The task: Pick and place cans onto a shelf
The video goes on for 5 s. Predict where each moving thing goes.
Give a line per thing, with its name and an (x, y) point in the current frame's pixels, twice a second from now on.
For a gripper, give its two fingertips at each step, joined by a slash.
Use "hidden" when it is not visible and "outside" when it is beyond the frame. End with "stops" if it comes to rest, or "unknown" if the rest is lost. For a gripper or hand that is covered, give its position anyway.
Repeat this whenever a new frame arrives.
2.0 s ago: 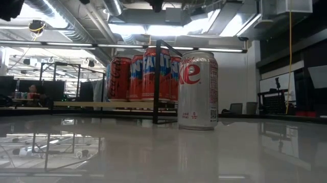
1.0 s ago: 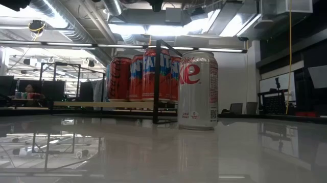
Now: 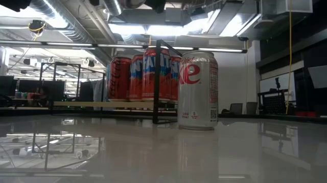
red Coca-Cola can: (133, 1) (126, 2) (105, 26) (94, 48) (96, 66) (98, 78) (100, 81) stops
robot's left gripper: outside outside (106, 16)/(106, 3) (95, 45)/(99, 41) (100, 60)/(103, 56) (106, 72)/(108, 68) (109, 78)/(111, 74) (107, 81)/(109, 77) (107, 80)/(110, 77) (107, 79)/(111, 74) (107, 68)/(111, 59)
robot's right gripper: outside outside/(150, 5) outside/(159, 15) outside/(159, 16) stops

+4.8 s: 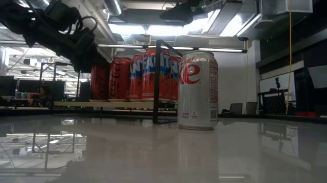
robot's left gripper: (106, 73)/(111, 67) (106, 61)/(109, 52) (108, 51)/(110, 40) (106, 54)/(111, 45) (91, 72)/(97, 69) (84, 83)/(89, 80) (84, 83)/(89, 80) (85, 80)/(90, 76) (82, 85)/(88, 80) (89, 82)/(95, 77) (92, 75)/(98, 71)
robot's right gripper: outside/(160, 17) outside/(161, 19) outside/(161, 19) outside/(161, 19) outside/(161, 19) outside/(161, 19) outside/(161, 19) (159, 1)/(162, 20) (159, 1)/(162, 21) (155, 12)/(158, 30) (156, 13)/(159, 31)

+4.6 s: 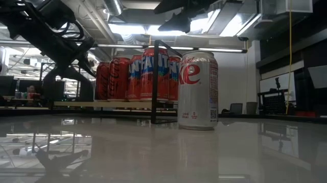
robot's left gripper: (90, 82)/(96, 77) (93, 73)/(98, 68) (91, 67)/(95, 61) (88, 64)/(91, 58) (101, 47)/(105, 40) (100, 73)/(105, 69) (98, 75)/(104, 71) (97, 71)/(102, 67) (91, 60)/(93, 53) (86, 42)/(84, 32) (93, 54)/(92, 44)
robot's right gripper: (155, 12)/(158, 30) (156, 12)/(159, 31) outside/(159, 19) outside/(166, 16) outside/(165, 21) outside/(165, 21) outside/(165, 21) (168, 1)/(166, 22) outside/(171, 17) outside/(197, 23) outside/(206, 24)

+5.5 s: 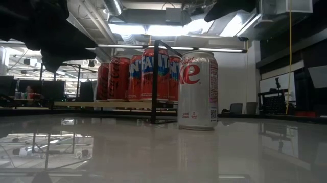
silver Diet Coke can: (198, 90) (198, 90) (198, 90) (198, 90) (198, 90) (195, 90) (164, 86) (147, 77) (156, 80) (165, 82) (166, 83)
robot's right gripper: outside/(206, 20) outside/(202, 27) (176, 31)/(199, 47) (175, 56)/(200, 67) (177, 67)/(203, 76) (183, 73)/(201, 78) (155, 59)/(166, 69) (142, 49)/(139, 57) (160, 47)/(141, 57) (179, 52)/(152, 62) (181, 54)/(151, 64)

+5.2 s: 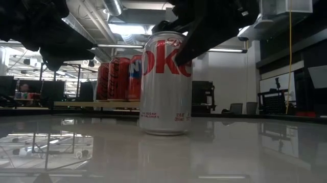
robot's left gripper: (95, 56)/(93, 47) (101, 52)/(99, 40) (112, 41)/(108, 19) (136, 3)/outside outside outside (172, 30)/(174, 4) (172, 55)/(175, 39) (170, 60)/(172, 44) (172, 61)/(175, 47) (172, 61)/(175, 47)
robot's right gripper: (177, 62)/(148, 68) (177, 61)/(148, 68) (179, 49)/(150, 59) (191, 34)/(163, 47) (215, 22)/(189, 33) (217, 23)/(193, 31) stops

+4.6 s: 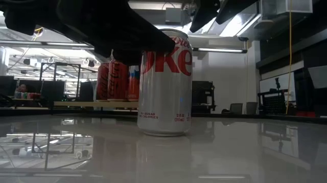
silver Diet Coke can: (165, 83) (166, 83) (166, 76) (166, 59) (160, 40) (124, 11) (99, 17) (82, 40) (80, 65) (81, 76) (80, 80)
robot's left gripper: (172, 61)/(175, 47) (171, 62)/(175, 47) (171, 62)/(180, 50) (170, 61)/(179, 48) (165, 26)/(172, 5) outside (103, 5)/outside (82, 25)/(86, 22) (81, 52)/(87, 52) (82, 64)/(90, 64) (82, 68)/(89, 68)
robot's right gripper: (217, 23)/(193, 31) (217, 23)/(193, 31) (218, 23)/(193, 32) (218, 23)/(193, 32) (218, 23)/(193, 32) (217, 23)/(193, 31) (213, 19)/(189, 29) (204, 11)/(183, 23) stops

